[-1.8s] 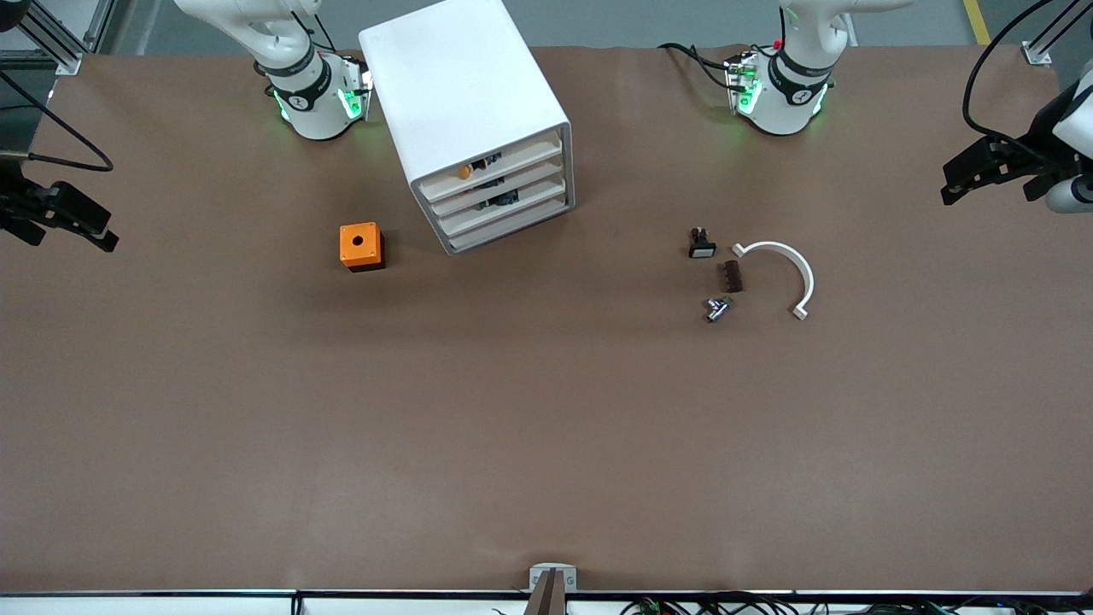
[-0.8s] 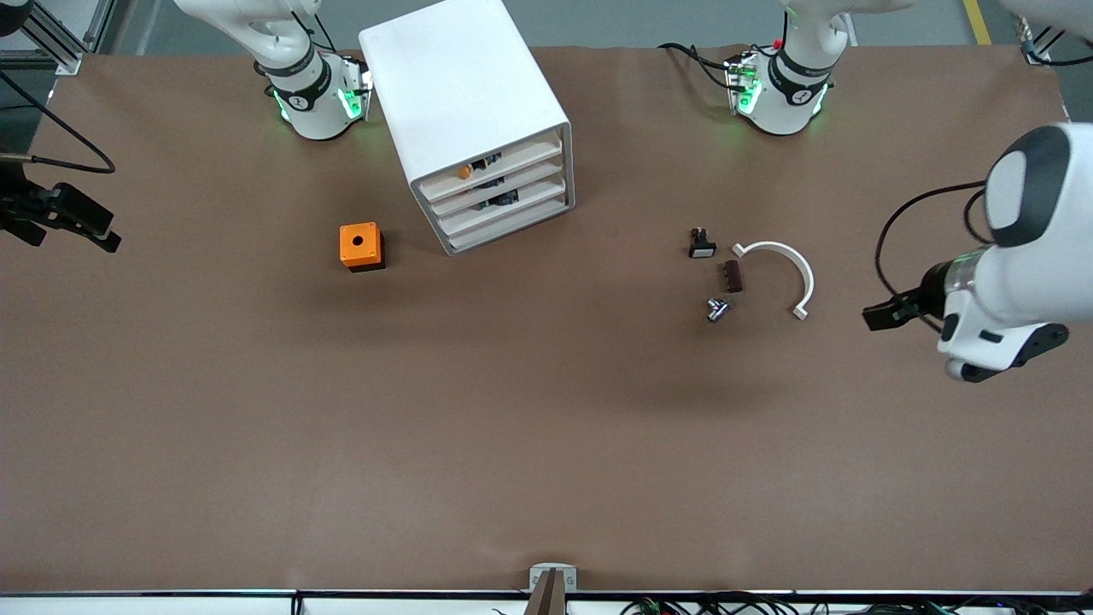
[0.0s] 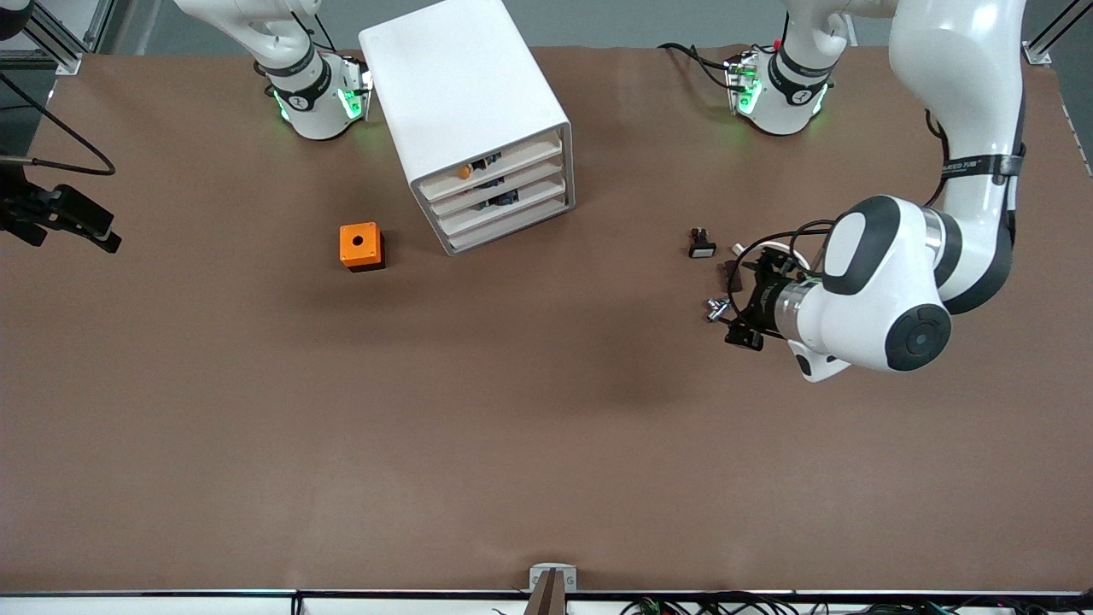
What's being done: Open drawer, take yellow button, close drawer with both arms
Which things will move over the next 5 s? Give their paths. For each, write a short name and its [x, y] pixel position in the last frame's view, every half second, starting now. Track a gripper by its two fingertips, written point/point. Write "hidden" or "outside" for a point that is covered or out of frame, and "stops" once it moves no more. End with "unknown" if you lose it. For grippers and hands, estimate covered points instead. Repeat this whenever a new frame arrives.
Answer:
white top drawer: [473, 120] [473, 120] [473, 120] [473, 120] [473, 120] [473, 120] [478, 130] [496, 168] [508, 195] stops
yellow button with black and blue body: [478, 166] [478, 166] [478, 166] [478, 166] [478, 166] [478, 166] [484, 172] [503, 202] [513, 228] stops
robot's left gripper: [724, 313]/[744, 262] [644, 275]/[639, 227] [579, 240]/[572, 210] [536, 209]/[529, 182] [517, 191]/[510, 170] [505, 176]/[499, 159] [501, 168]/[499, 163] [532, 222]/[530, 217] [554, 257]/[547, 237] [626, 332]/[616, 288] [687, 350]/[688, 297]
robot's right gripper: [45, 240]/[114, 247] [48, 241]/[117, 247] [51, 241]/[120, 247] [62, 231]/[125, 246] [93, 220]/[145, 243] [96, 217]/[148, 242] [103, 215]/[152, 242] [140, 217]/[184, 249] [196, 210]/[236, 248] [282, 202]/[318, 244] [407, 205]/[445, 244]

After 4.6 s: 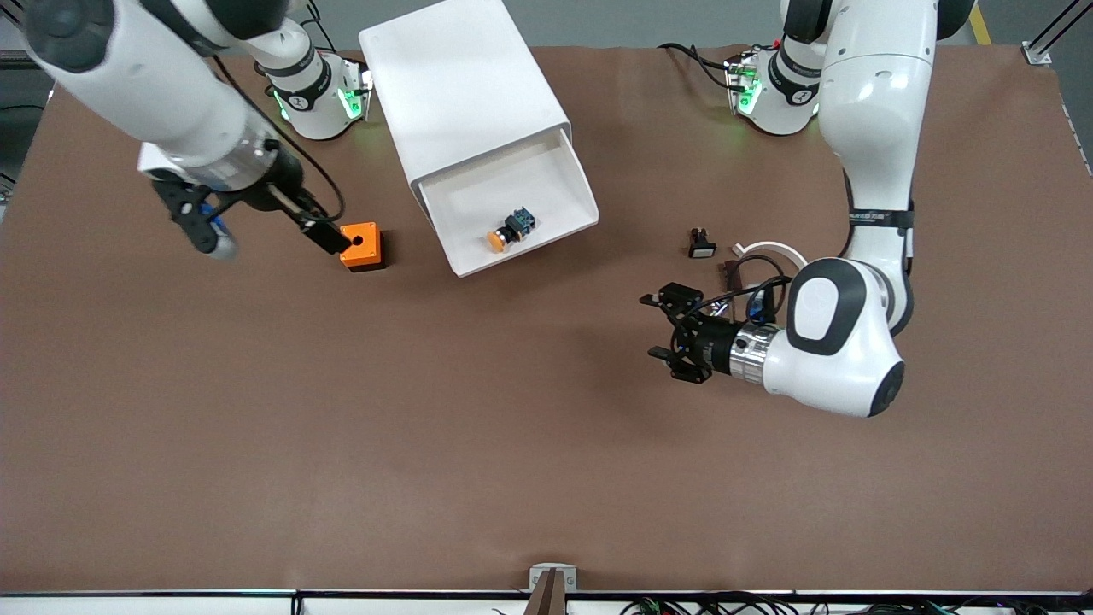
white top drawer: [507, 196] [507, 196] [507, 196] [507, 196] [507, 196] [507, 196] [507, 196] [507, 196] [496, 172] [485, 146] [473, 121]
yellow button with black and blue body: [511, 229] [511, 229] [511, 229] [511, 229] [511, 229] [504, 234] [418, 282] [293, 324] [277, 347] [267, 370] [258, 392]
robot's left gripper: [650, 343]/[641, 297] [696, 351]/[700, 297] [750, 357]/[770, 303] [752, 353]/[787, 310] [707, 353]/[747, 317] [654, 347]/[697, 317] [593, 313]/[640, 291] [537, 268]/[583, 247] [501, 221]/[545, 201] [485, 194]/[527, 175] [482, 194]/[525, 175]
robot's right gripper: [309, 203]/[344, 245] [435, 207]/[472, 245] [485, 215]/[523, 249] [500, 216]/[536, 247] [506, 220]/[525, 236] [505, 223]/[522, 236] [425, 268]/[445, 280] [290, 313]/[311, 321] [213, 361]/[233, 363] [231, 383]/[250, 382] [249, 388]/[267, 387]

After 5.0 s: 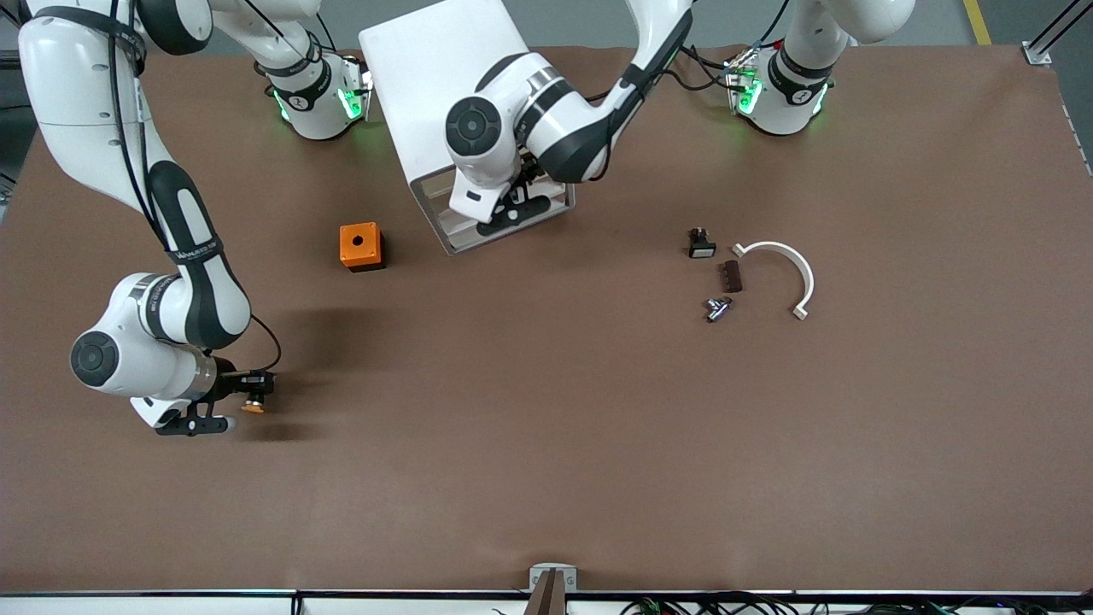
robot's left gripper: [482, 195]/[526, 176] [598, 308]/[645, 279] [751, 343]/[806, 314] [889, 293]/[956, 275] [943, 253]/[1014, 242] [945, 216]/[1015, 206] [925, 209]/[994, 201] [926, 209]/[995, 201] [934, 209]/[1004, 199] [908, 195]/[982, 188] [922, 191]/[997, 183]
robot's right gripper: [249, 388]/[267, 387] [237, 391]/[271, 389] [188, 383]/[237, 380] [131, 342]/[187, 342] [88, 296]/[151, 296] [41, 255]/[107, 261] [32, 243]/[99, 249] stops

